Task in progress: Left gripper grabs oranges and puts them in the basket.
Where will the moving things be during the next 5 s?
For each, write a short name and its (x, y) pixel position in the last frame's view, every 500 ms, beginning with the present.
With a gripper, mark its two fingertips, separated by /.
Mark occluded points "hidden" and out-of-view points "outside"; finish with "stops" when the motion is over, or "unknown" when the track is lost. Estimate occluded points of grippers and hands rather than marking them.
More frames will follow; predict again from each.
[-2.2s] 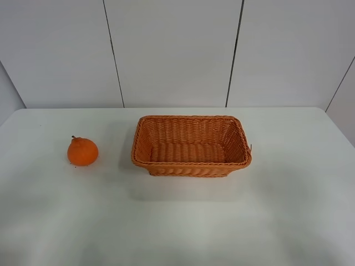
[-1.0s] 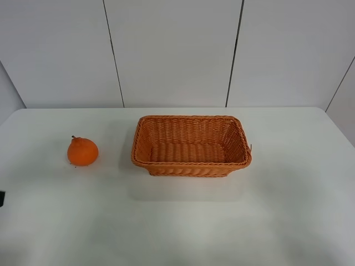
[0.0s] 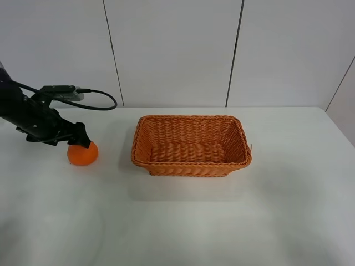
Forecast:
orange with stem: (83, 151) (82, 152) (82, 151) (77, 142) (86, 120) (132, 109) (175, 117) (190, 133) (190, 145) (189, 148) (191, 149)
left gripper: (88, 148)/(90, 141) (90, 153)/(93, 141) (86, 156)/(93, 143) (75, 145)/(85, 134) (83, 123)/(91, 111) (129, 114)/(137, 104) (173, 120)/(185, 113) (188, 134)/(201, 127) (188, 146)/(202, 139) (193, 152)/(202, 142) (197, 151)/(203, 138)

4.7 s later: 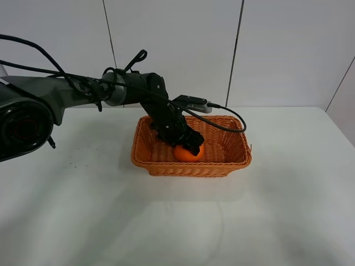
left gripper: (196, 155)/(203, 142) (198, 147)/(203, 133) (187, 117)/(193, 102) (155, 88)/(161, 69) (76, 74)/(80, 55) (37, 71)/(38, 51) (18, 79)/(16, 57) outside outside outside outside

